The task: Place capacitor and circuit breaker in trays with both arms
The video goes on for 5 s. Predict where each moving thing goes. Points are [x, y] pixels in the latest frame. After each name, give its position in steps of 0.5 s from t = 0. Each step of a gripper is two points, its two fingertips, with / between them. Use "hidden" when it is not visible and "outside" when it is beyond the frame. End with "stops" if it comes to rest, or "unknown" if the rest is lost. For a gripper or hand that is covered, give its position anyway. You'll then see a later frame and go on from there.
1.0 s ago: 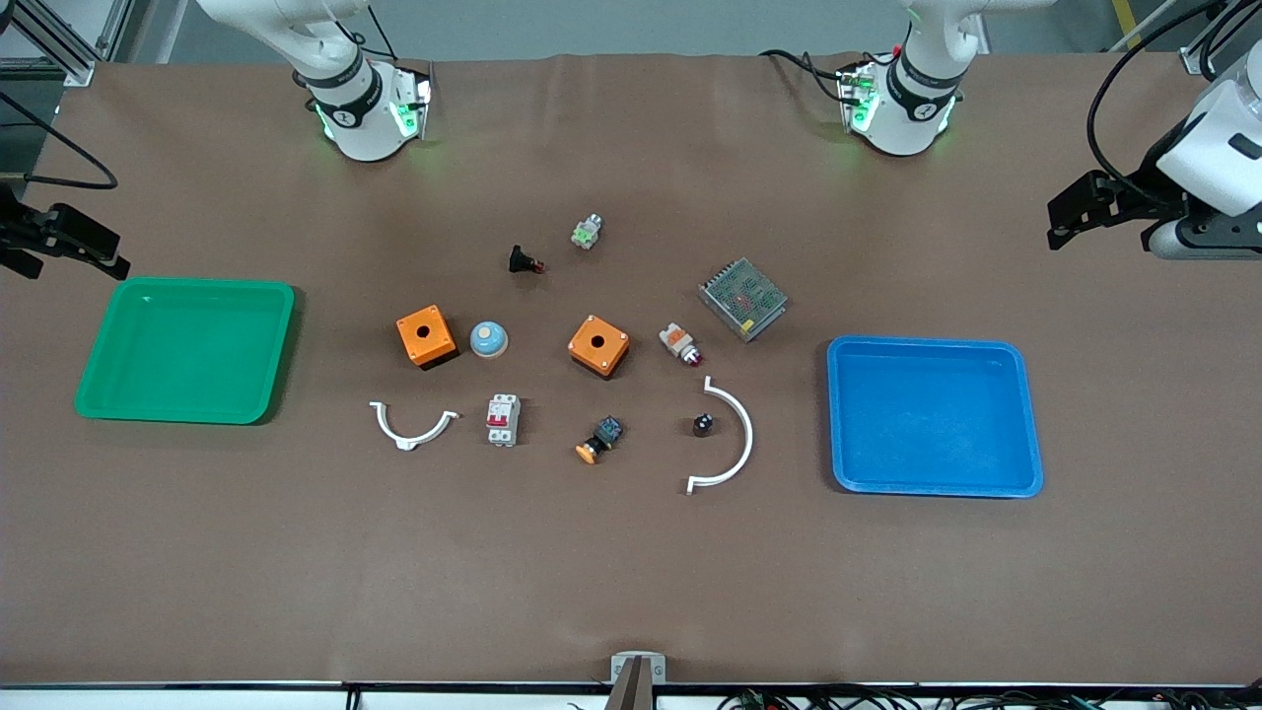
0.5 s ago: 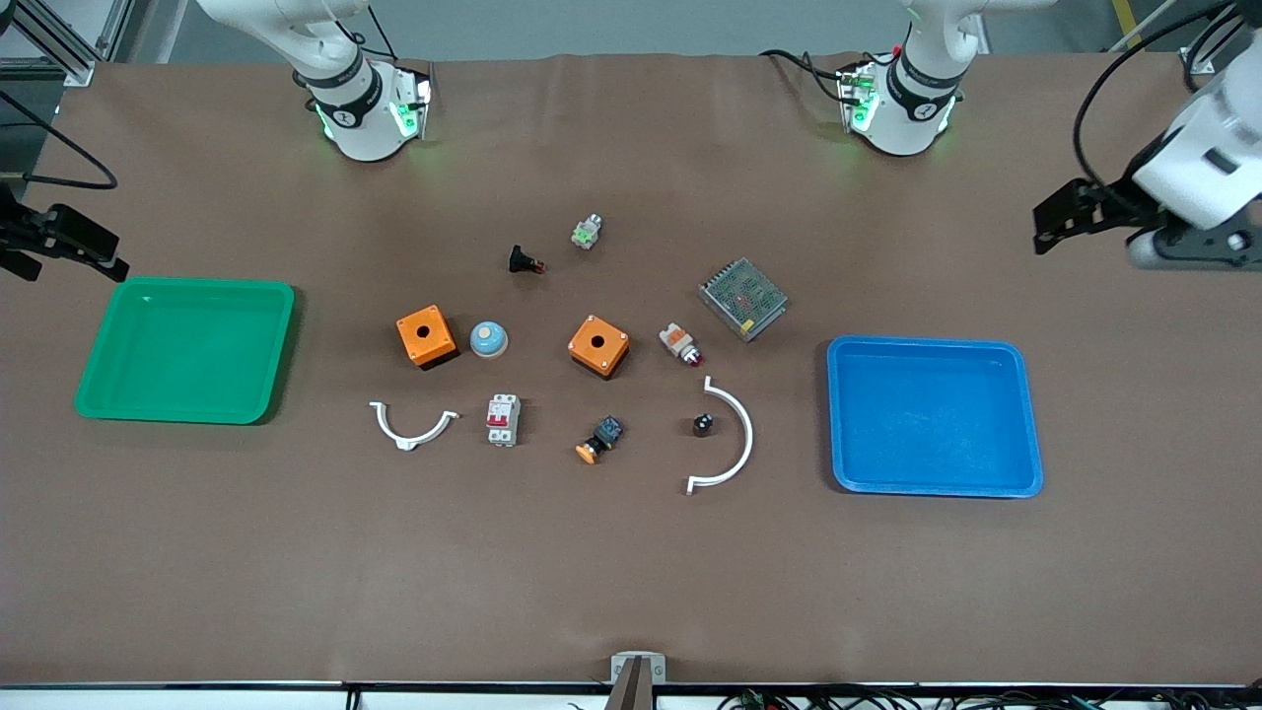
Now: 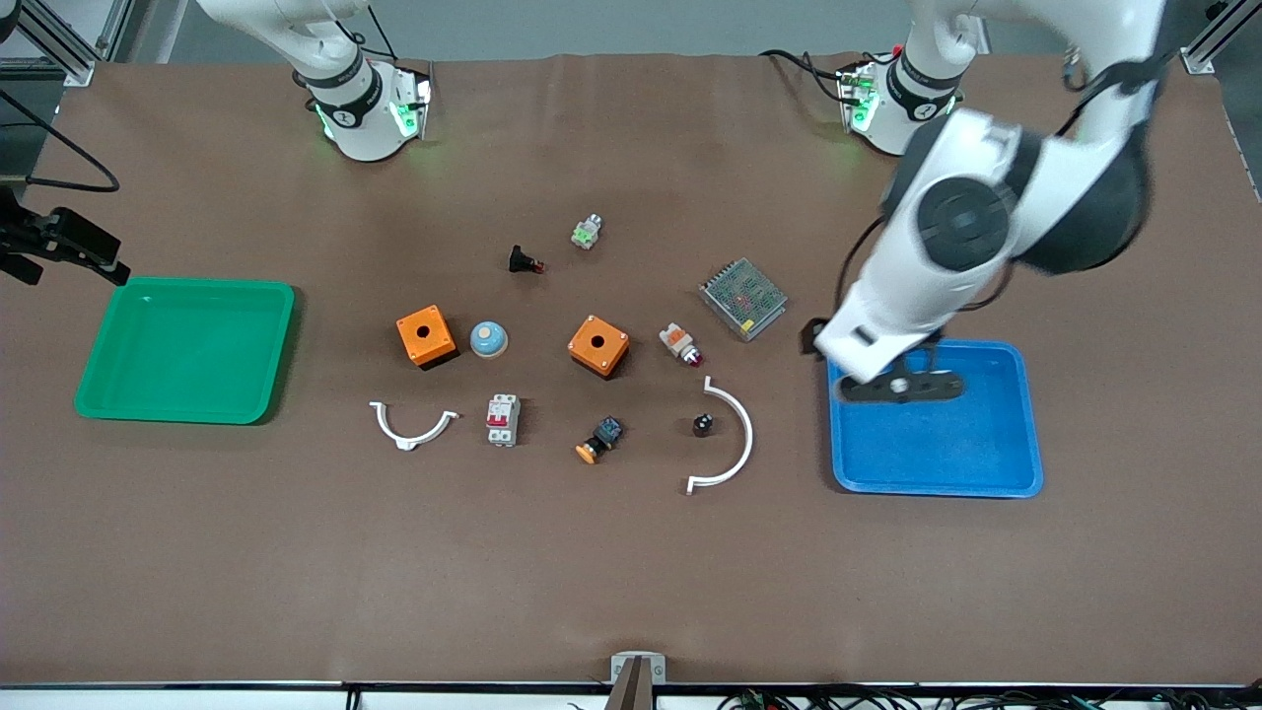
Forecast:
small black capacitor: [702, 424] [702, 424] hidden hidden hidden [956, 422] stops
white and red circuit breaker: [503, 418] [503, 418] [503, 418] [503, 418] [503, 418] [503, 418] [496, 421] [485, 427] [473, 432] [391, 410] [268, 373]
robot's left gripper: [817, 357]/[886, 354] [703, 421]/[756, 407] [684, 432]/[723, 421] [687, 430]/[705, 425] [780, 454]/[800, 447] [911, 435]/[931, 429] [951, 424]/[969, 419] [945, 429]/[976, 421] [1038, 413]/[1103, 402] [1061, 351]/[1139, 342] [1071, 297]/[1156, 287]
robot's right gripper: [42, 278]/[123, 279] [152, 308]/[227, 301] [298, 359]/[363, 344] [420, 371]/[480, 367] [462, 401]/[519, 403] [469, 419]/[524, 422] [469, 415]/[522, 418] [486, 412]/[529, 415] [492, 423]/[514, 426] [361, 410]/[385, 412] [243, 366]/[265, 365]

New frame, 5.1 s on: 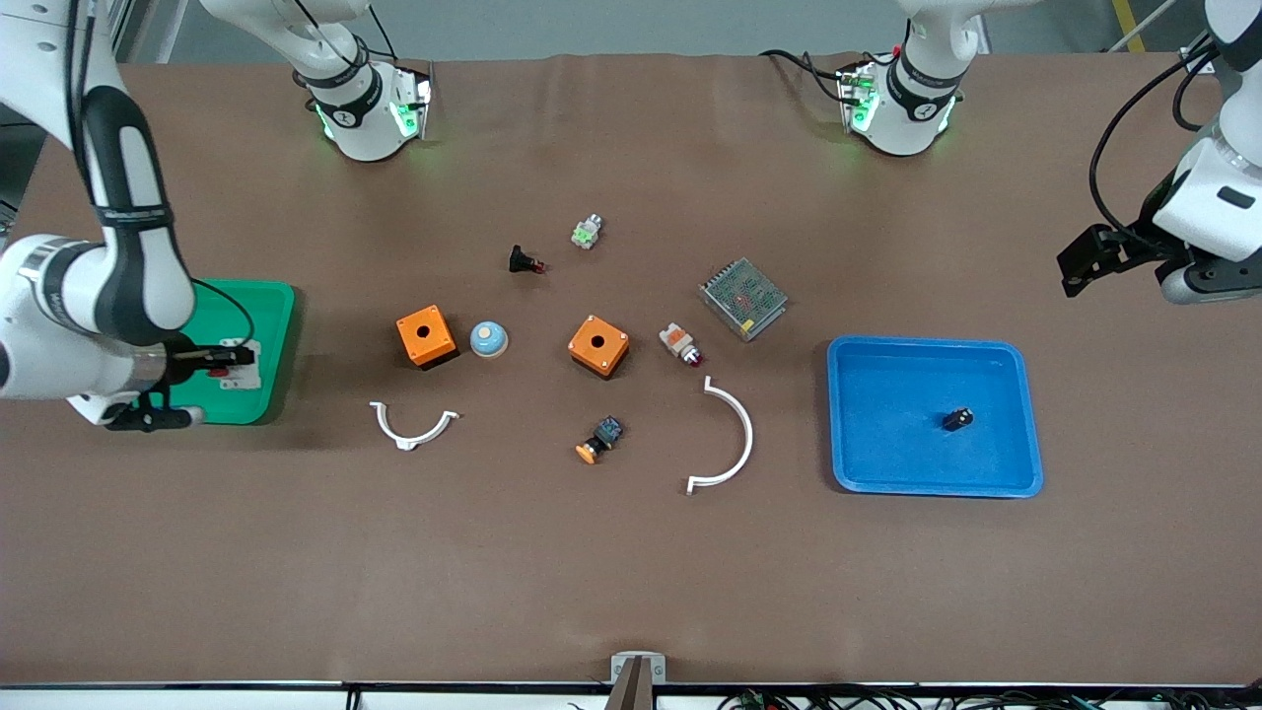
white and red circuit breaker: [241, 365] [226, 360] [211, 355] stops
robot's left gripper: [1070, 289]/[1156, 280] [1067, 275]/[1153, 266] [1029, 248]/[1111, 245] [1032, 234]/[1118, 230] [1043, 223]/[1130, 218] stops
robot's right gripper: [226, 356]/[247, 355] [201, 340]/[221, 338] [182, 343]/[203, 341] [189, 345]/[209, 343] [156, 353]/[206, 347] [110, 375]/[177, 367] [110, 341]/[186, 342] [90, 343]/[166, 346] [80, 352]/[156, 352] [77, 346]/[154, 346] [93, 332]/[168, 332]

